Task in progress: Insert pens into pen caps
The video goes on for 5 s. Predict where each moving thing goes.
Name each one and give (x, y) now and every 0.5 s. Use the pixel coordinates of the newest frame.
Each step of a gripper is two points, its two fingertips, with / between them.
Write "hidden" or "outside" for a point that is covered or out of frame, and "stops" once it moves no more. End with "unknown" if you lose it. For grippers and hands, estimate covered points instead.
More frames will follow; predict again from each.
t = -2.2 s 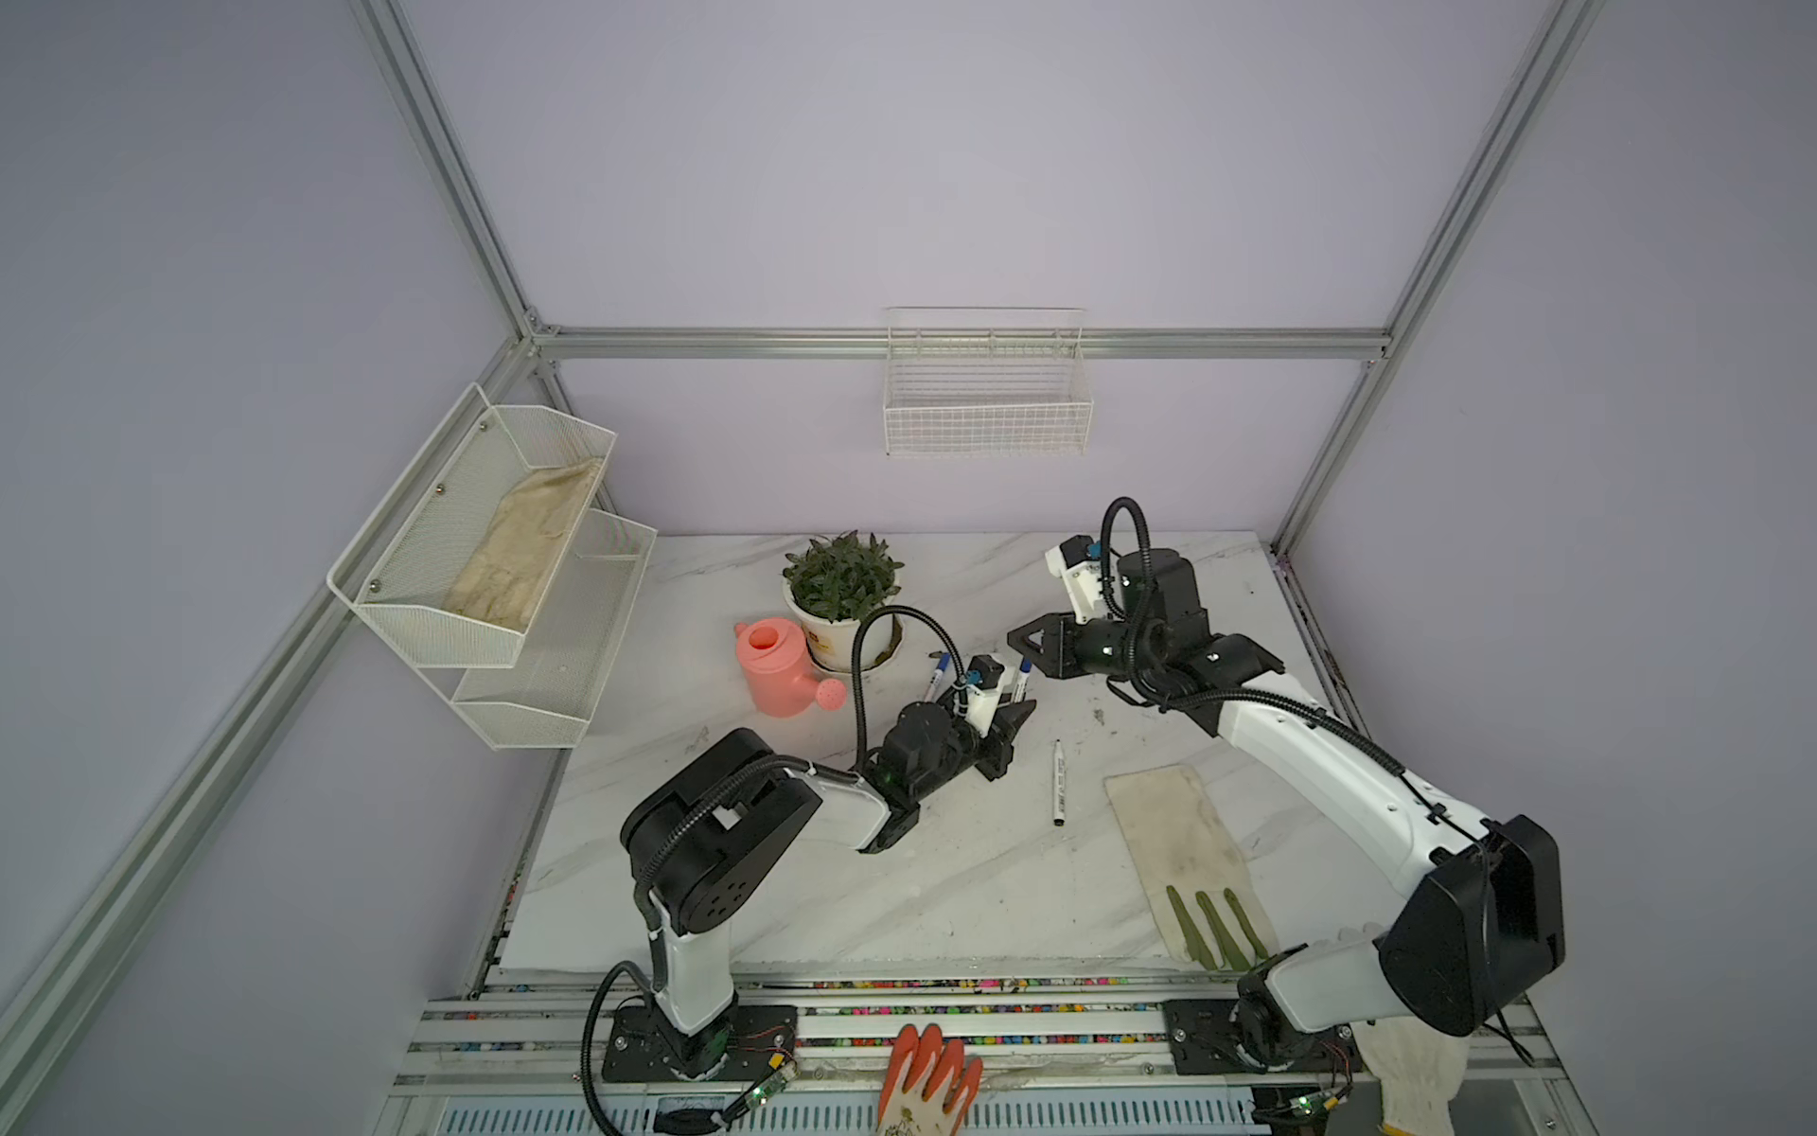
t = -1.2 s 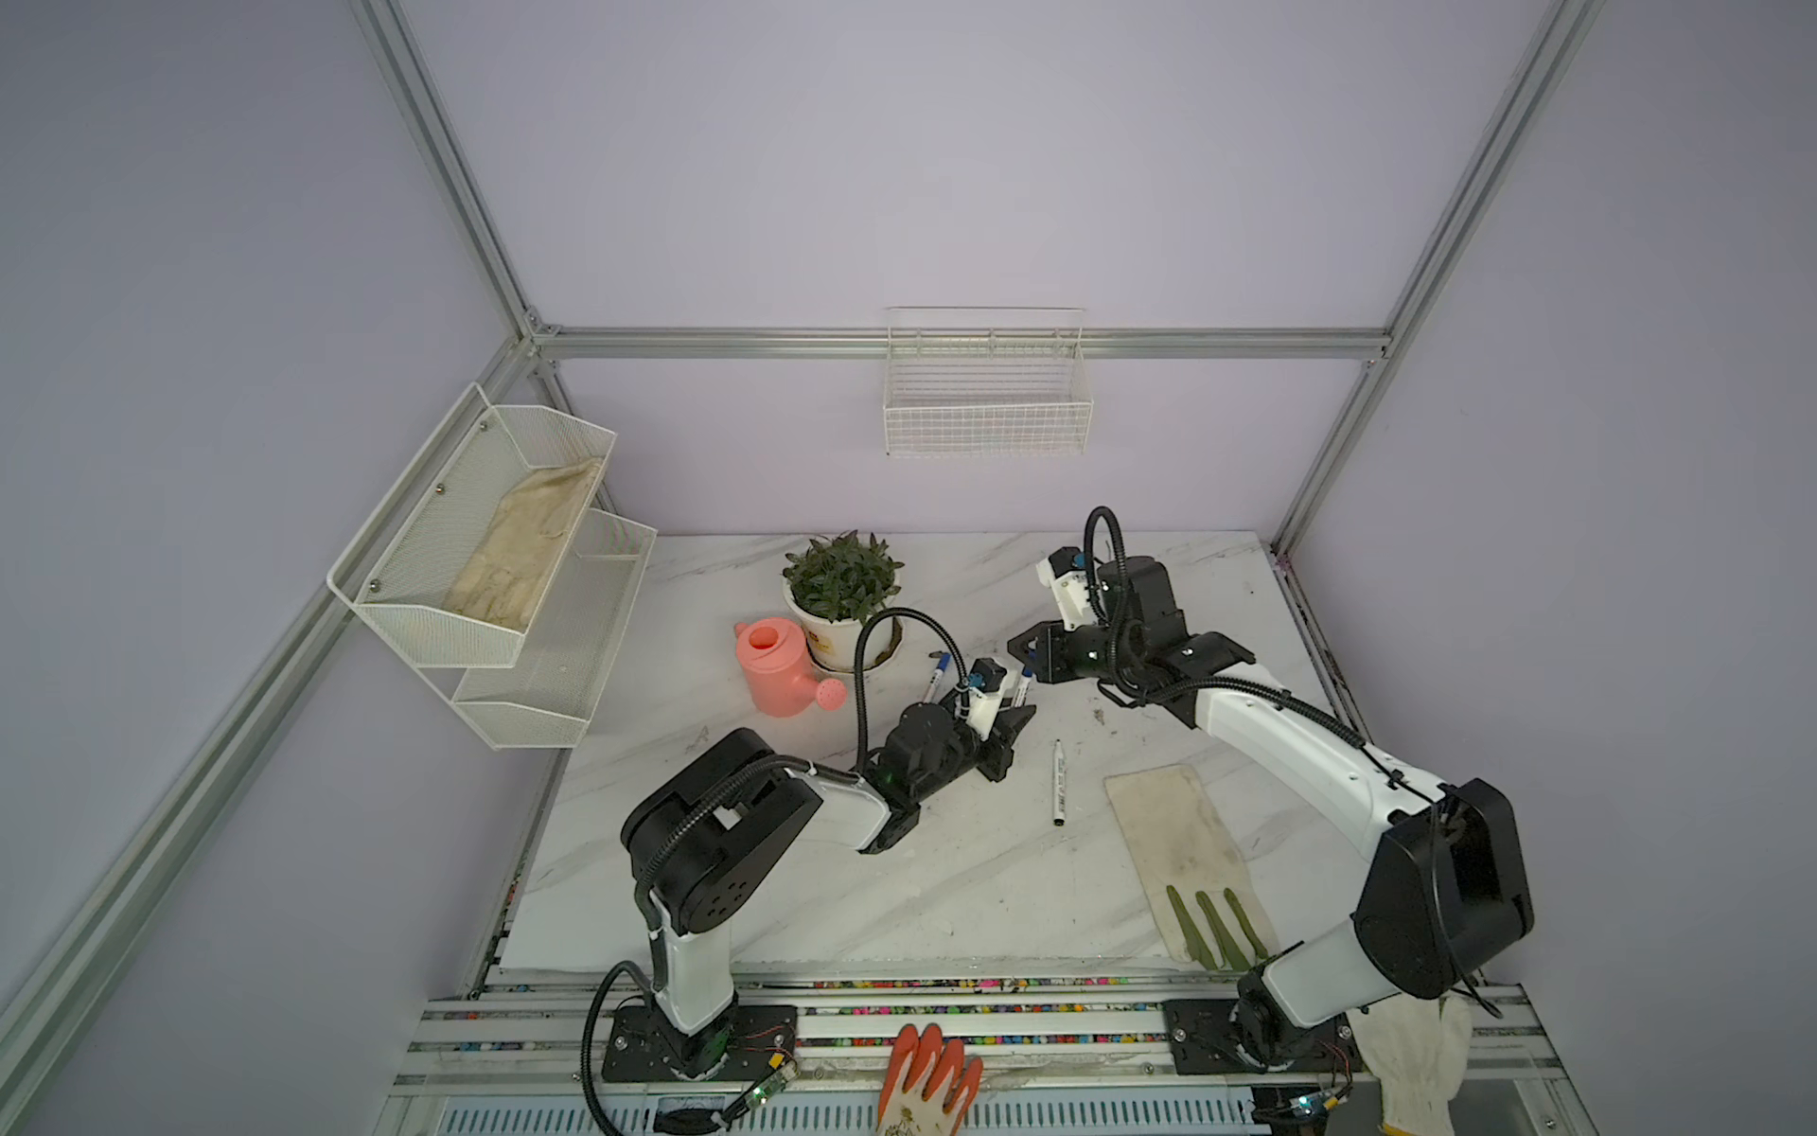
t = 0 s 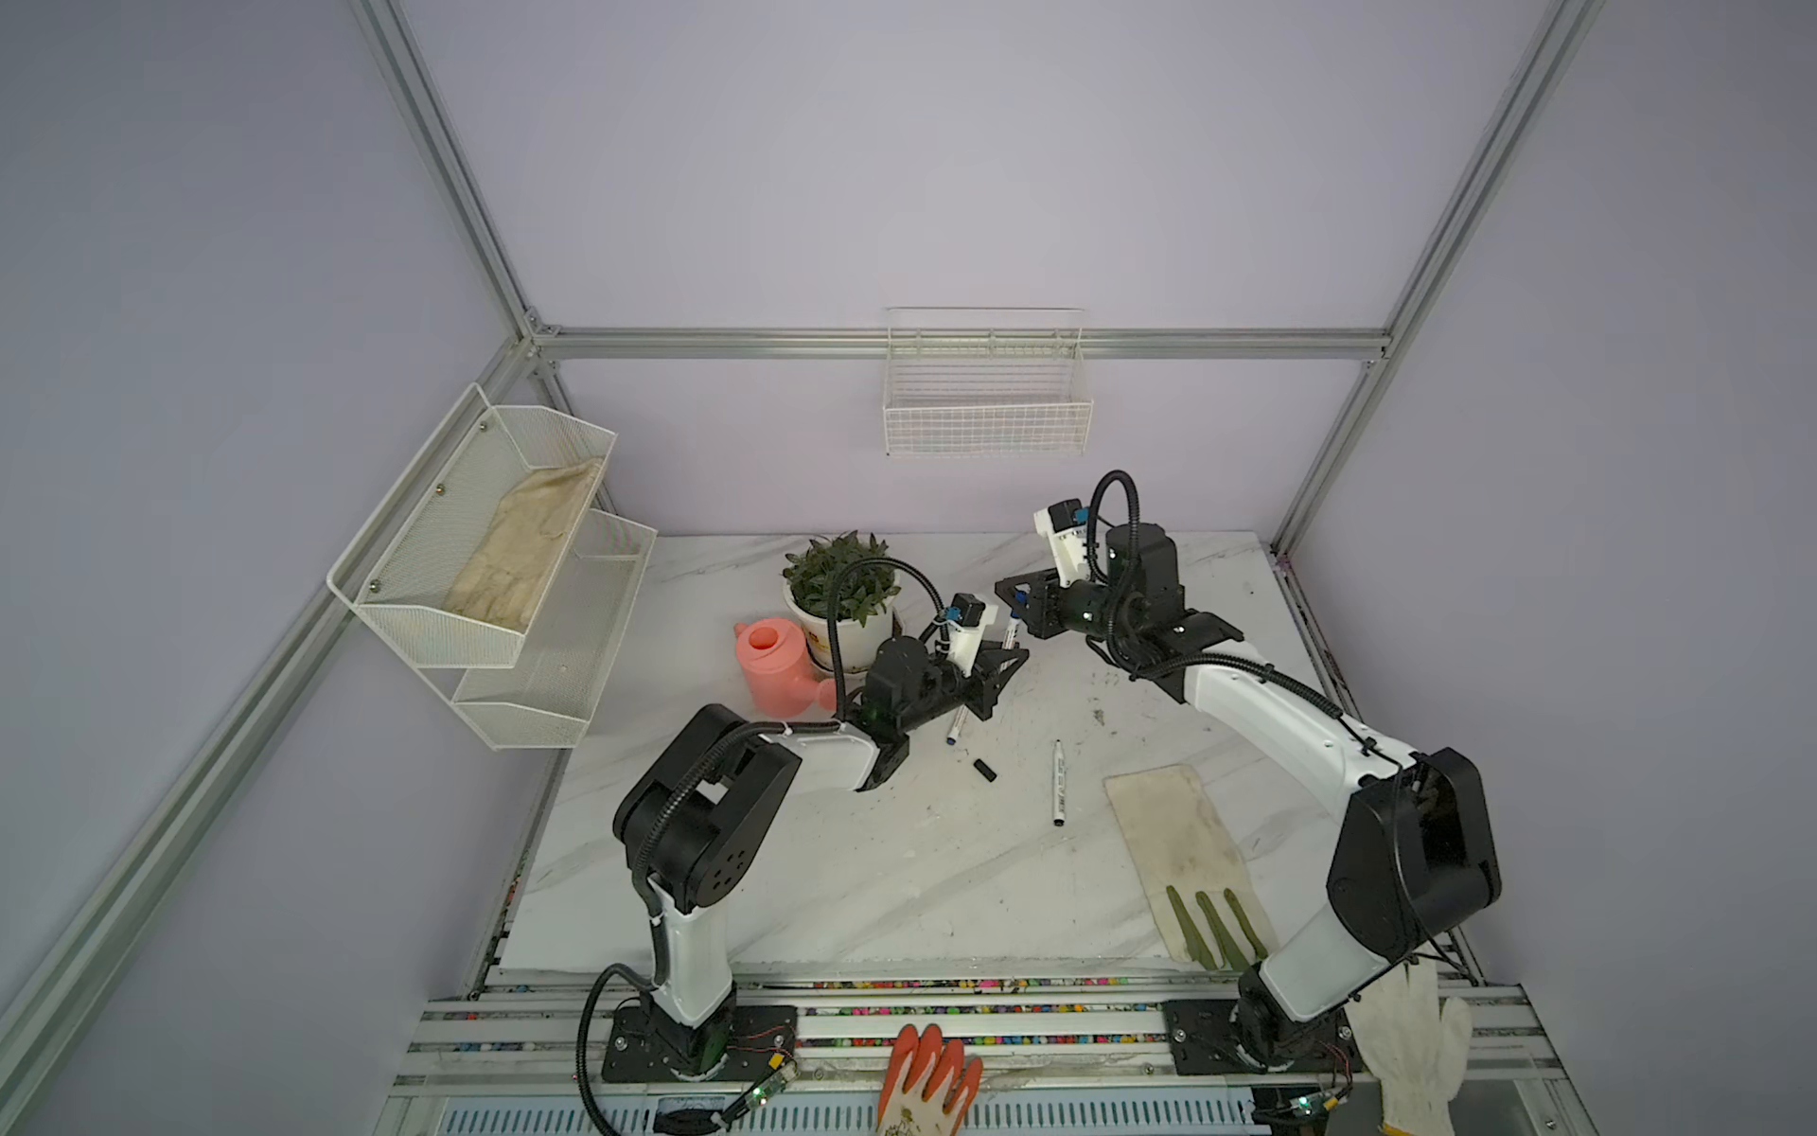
white pen with blue cap: (1011, 630) (1002, 635) (995, 643) (993, 665) (999, 690) (965, 689) (933, 689) (917, 698) (900, 707) stops
robot's left gripper: (1018, 641)/(1023, 644) (1006, 641)/(1011, 644) (1000, 642)/(1005, 645) (995, 682)/(1001, 686) (1000, 708)/(1005, 711) (996, 696)/(1001, 698) (935, 715)/(940, 716) (893, 726)/(899, 728) (885, 711)/(898, 714) (890, 676)/(912, 682) (882, 673)/(910, 674)
robot's right gripper: (996, 601)/(1003, 599) (993, 608)/(1000, 606) (987, 609)/(995, 607) (986, 633)/(992, 631) (991, 654)/(997, 654) (998, 616)/(1028, 624) (1043, 599)/(1073, 610) (1043, 608)/(1072, 619) (1043, 622)/(1072, 633) (1047, 649)/(1078, 657) (985, 766)/(1017, 755)

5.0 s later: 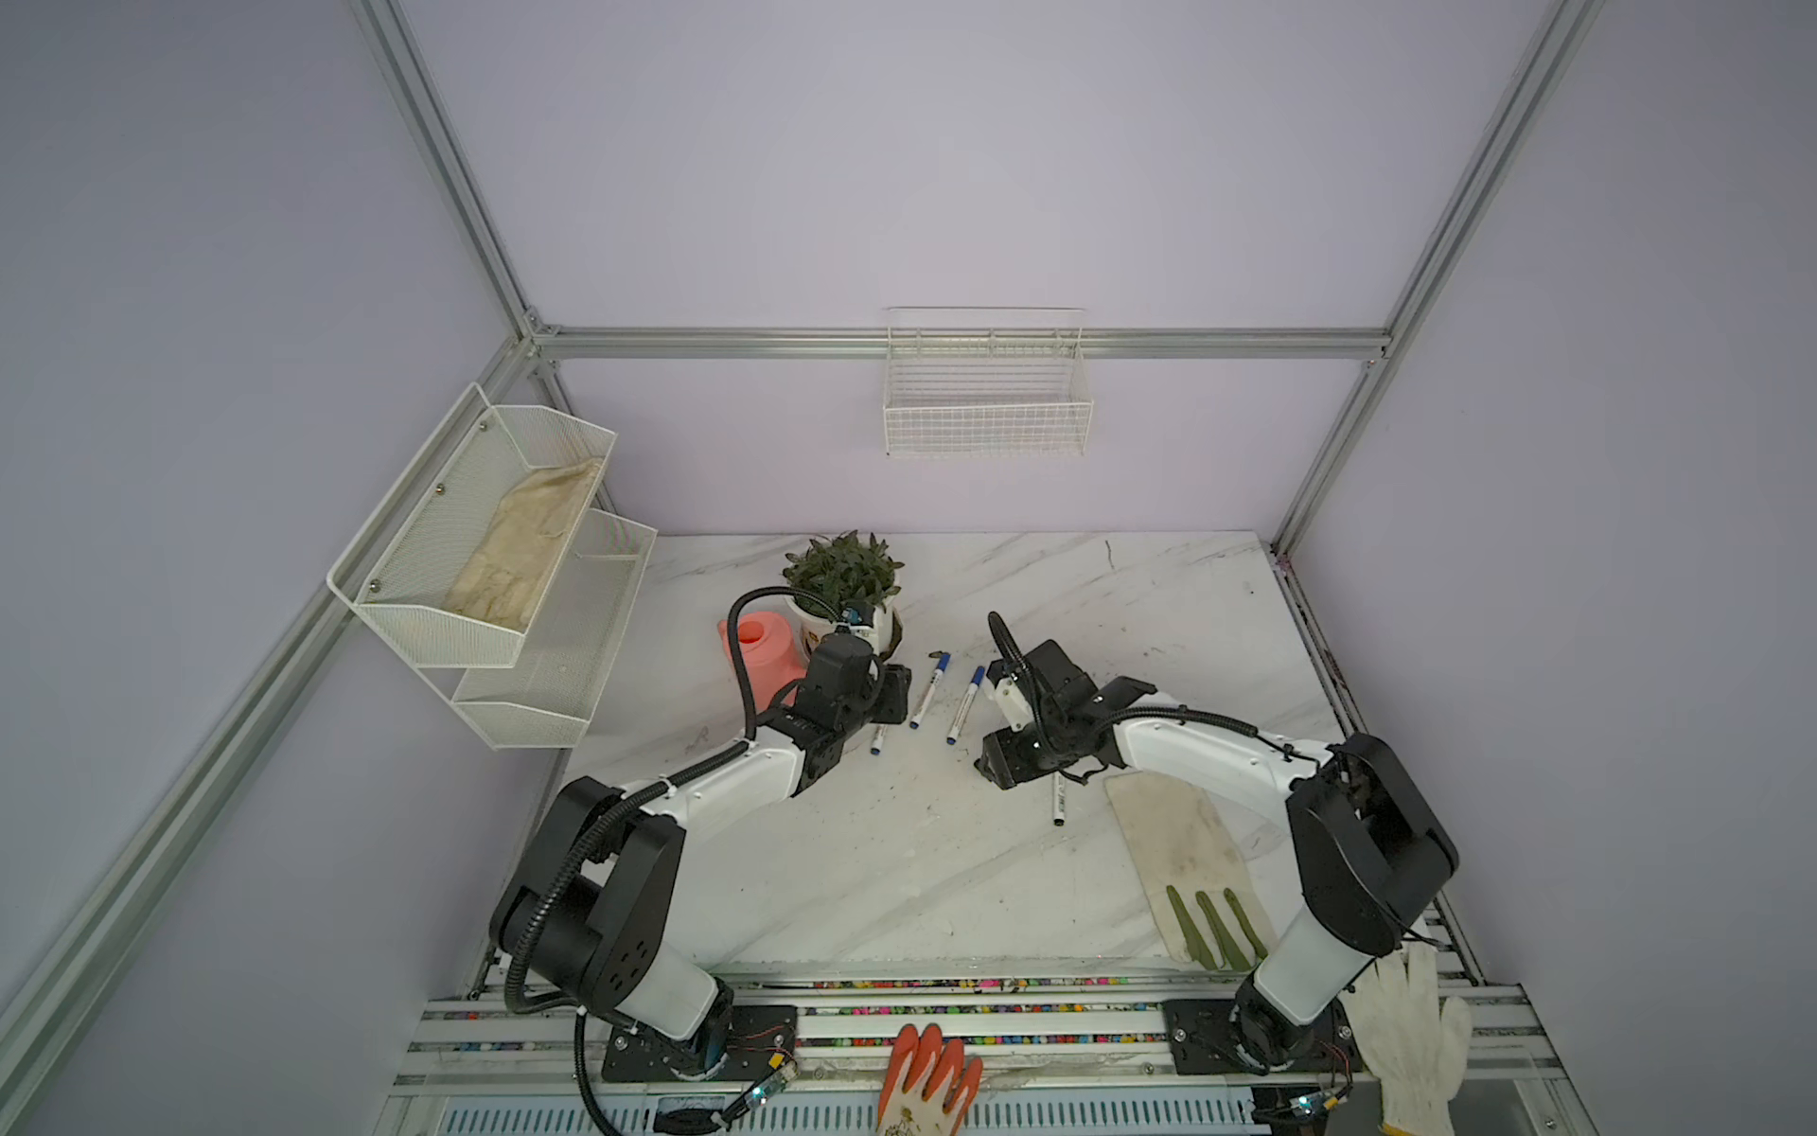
white pen with black end: (1059, 784) (1059, 784) (1059, 784) (1059, 784) (1059, 784) hidden (1022, 758) (1020, 724) (1028, 683) stops
black pen cap: (985, 770) hidden hidden hidden hidden hidden (1093, 670) (1074, 653) (1053, 627) (1046, 615) (1045, 610)
robot's left gripper: (882, 673)/(910, 674) (864, 688)/(893, 686) (912, 720)/(942, 728) (994, 771)/(1021, 795) (1043, 751)/(1072, 780) (1035, 774)/(1052, 794) (1008, 784)/(1012, 787) (989, 751)/(993, 753) (1023, 698)/(1027, 700) stops
robot's right gripper: (985, 766)/(1017, 755) (973, 767)/(999, 754) (968, 763)/(974, 759) (1074, 649)/(1082, 649) (1089, 654)/(1097, 655) (1098, 647)/(1105, 648) (1097, 646)/(1104, 648) (1069, 641)/(1075, 643) (1050, 605)/(1055, 607) stops

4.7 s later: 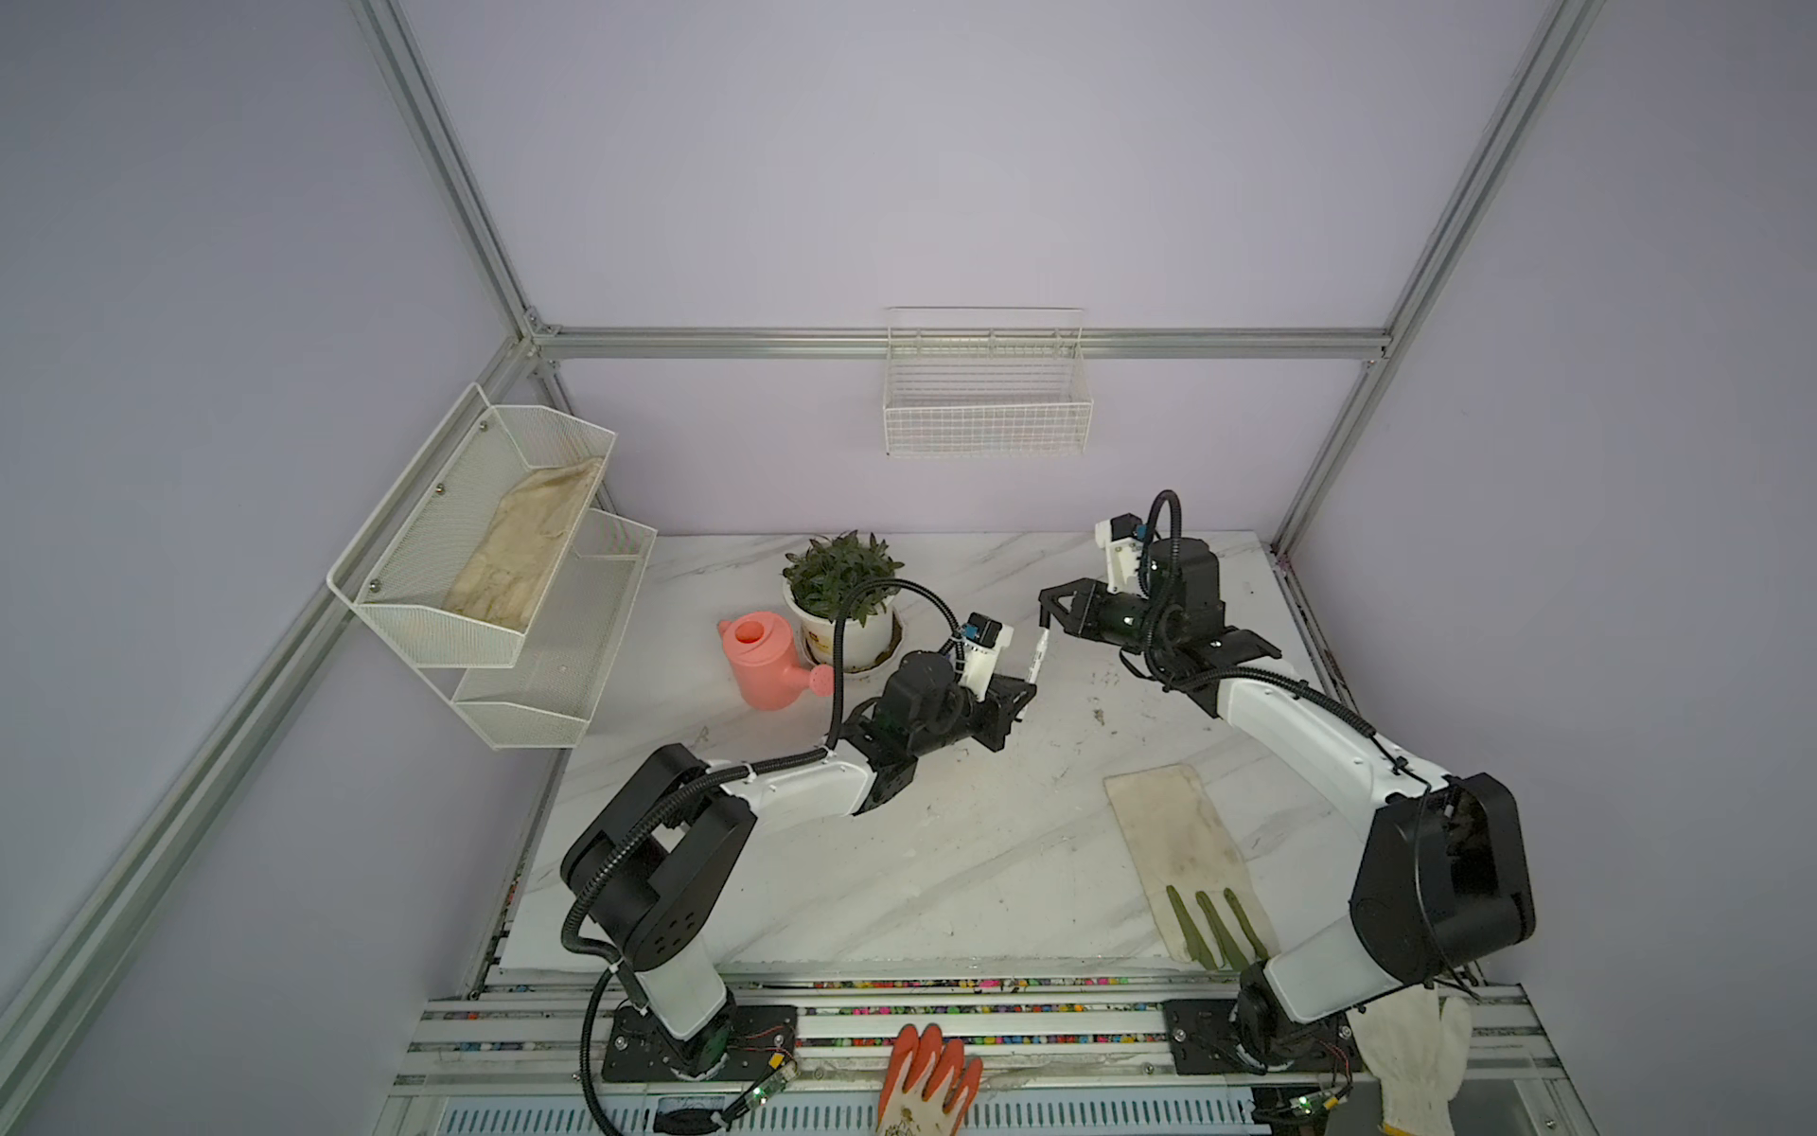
white pen with black end: (1033, 670) (1031, 673) (1031, 676) (1031, 676) (1033, 676) (1031, 663) (1028, 635) stops
robot's left gripper: (1030, 688)/(1033, 690) (1028, 693)/(1031, 695) (1026, 696)/(1030, 698) (1026, 696)/(1030, 698) (1030, 691)/(1034, 693) (1031, 674)/(1035, 677) (1029, 646)/(1033, 649) (1035, 646)/(1039, 649) (1035, 646)/(1042, 651) (1030, 660)/(1046, 673) (1044, 646)/(1049, 650)
robot's right gripper: (1043, 594)/(1048, 595) (1043, 588)/(1048, 590) (1042, 595)/(1047, 596) (1039, 609)/(1044, 610) (1045, 615)/(1050, 615) (1048, 607)/(1052, 607) (1037, 607)/(1058, 605) (1028, 607)/(1046, 606) (1032, 612)/(1039, 612) (1024, 621)/(1032, 620) (1023, 627)/(1030, 626)

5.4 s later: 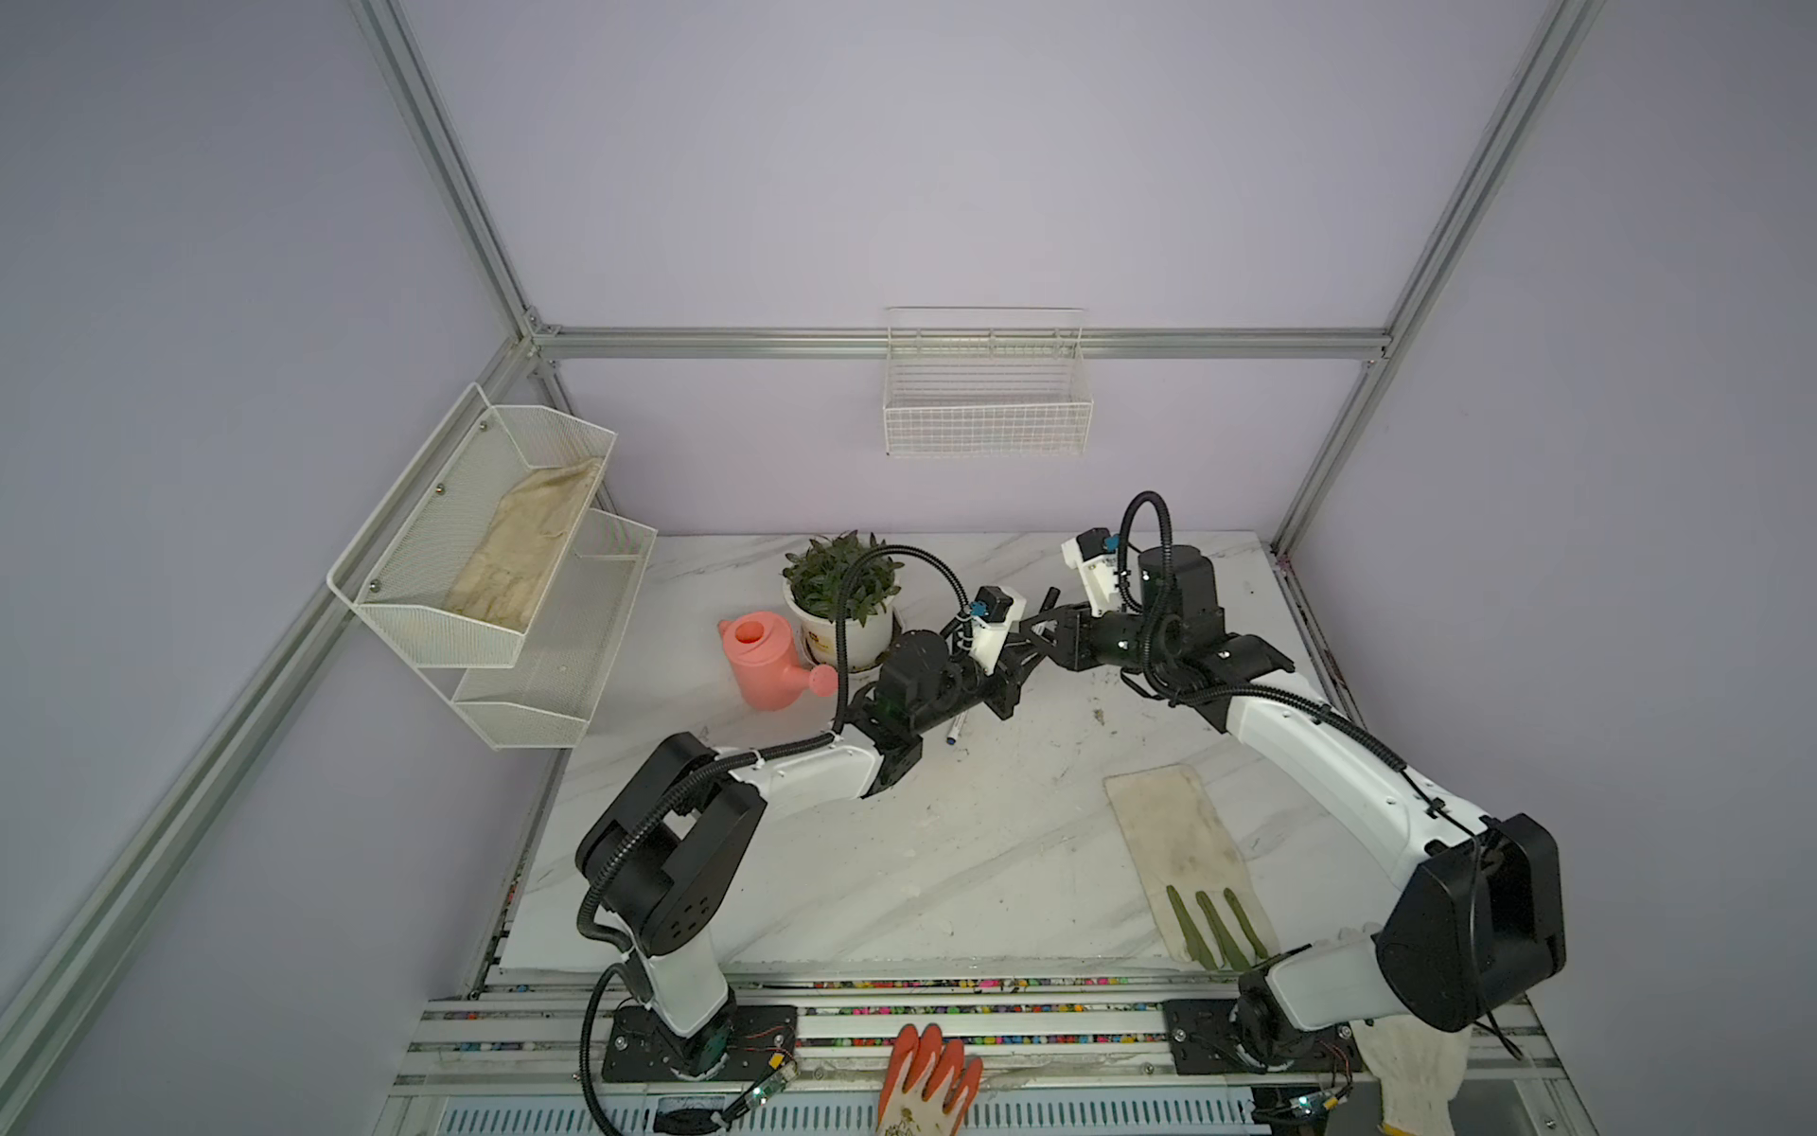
white pen with black end: (1031, 633) (1038, 637) (1039, 645) (1039, 650) (1031, 652) (1023, 653) (1004, 650) (1002, 645) (1007, 664) (1012, 685) (1000, 690)
black pen cap: (1050, 599) (1055, 603) (1054, 613) (1053, 619) (1041, 622) (1029, 625) (1018, 620) (1008, 616) (1015, 634) (1023, 654) (1009, 656)
robot's left gripper: (1046, 643)/(1050, 647) (1055, 644)/(1060, 648) (1052, 656)/(1057, 660) (1050, 651)/(1055, 655) (1024, 649)/(1029, 653) (1030, 660)/(1034, 662) (1007, 647)/(1011, 651) (1007, 653)/(1011, 655) (999, 674)/(1005, 677) (1015, 696)/(1021, 699) (987, 689)/(992, 690)
robot's right gripper: (1021, 625)/(1033, 623) (1019, 602)/(1043, 599) (1027, 585)/(1044, 583) (1030, 591)/(1036, 590) (1021, 603)/(1028, 602) (1007, 611)/(1013, 610) (1002, 620)/(1010, 618) (995, 617)/(1003, 615) (998, 623)/(1004, 623) (1013, 644)/(1020, 644) (1033, 629)/(1062, 633)

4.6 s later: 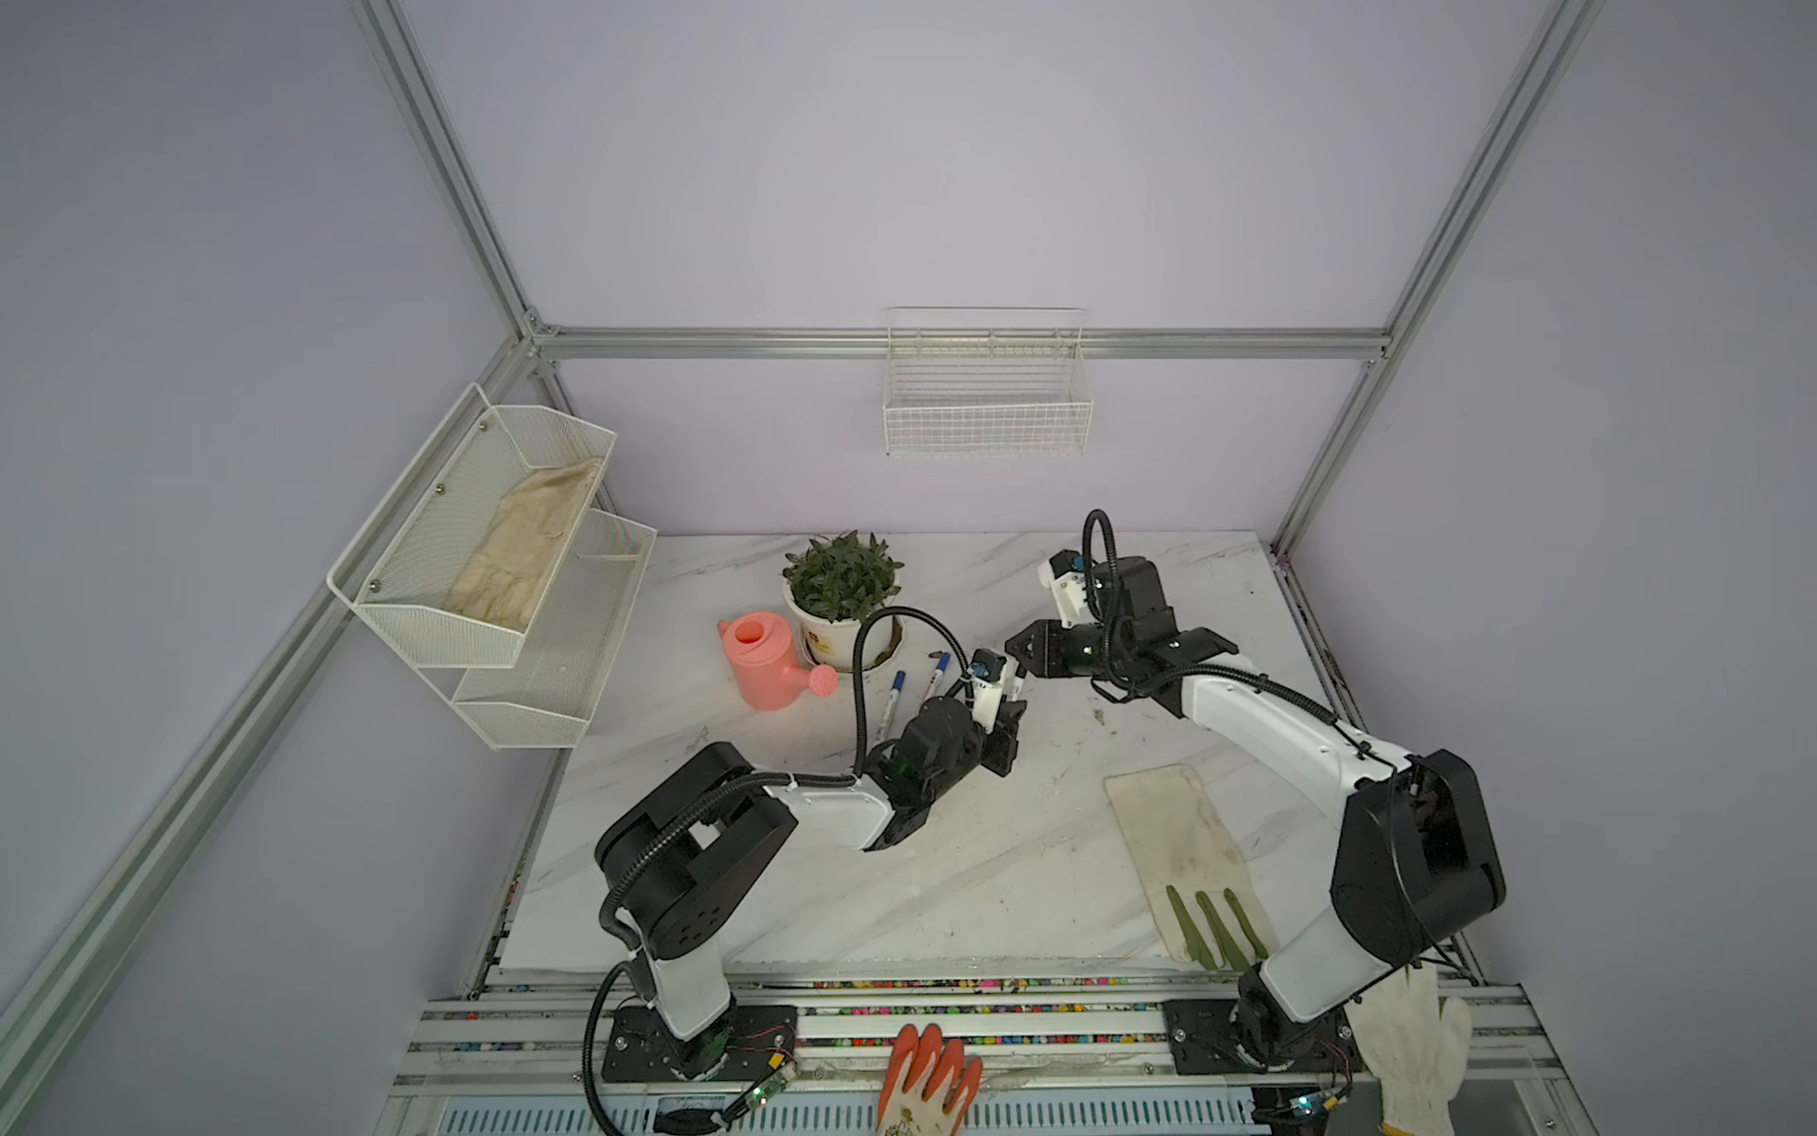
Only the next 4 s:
white pen with black end: (1014, 690) (995, 690) (995, 709) (997, 725) stops
black pen cap: (1025, 659) (1003, 655) (1006, 674) (1014, 691) stops
robot's left gripper: (1015, 699)/(1021, 701) (981, 693)/(987, 694) (996, 729)/(1001, 731) (996, 724)/(1009, 730) (989, 674)/(1014, 684) (839, 671)/(872, 671) (703, 686)/(742, 674) (665, 715)/(733, 698) (685, 701)/(753, 691)
robot's right gripper: (1012, 644)/(1023, 644) (1054, 622)/(1083, 628) (1072, 627)/(1100, 634) (1075, 637)/(1102, 644) (1142, 616)/(1175, 628) (1192, 680)/(1261, 703) (1161, 651)/(1230, 663) stops

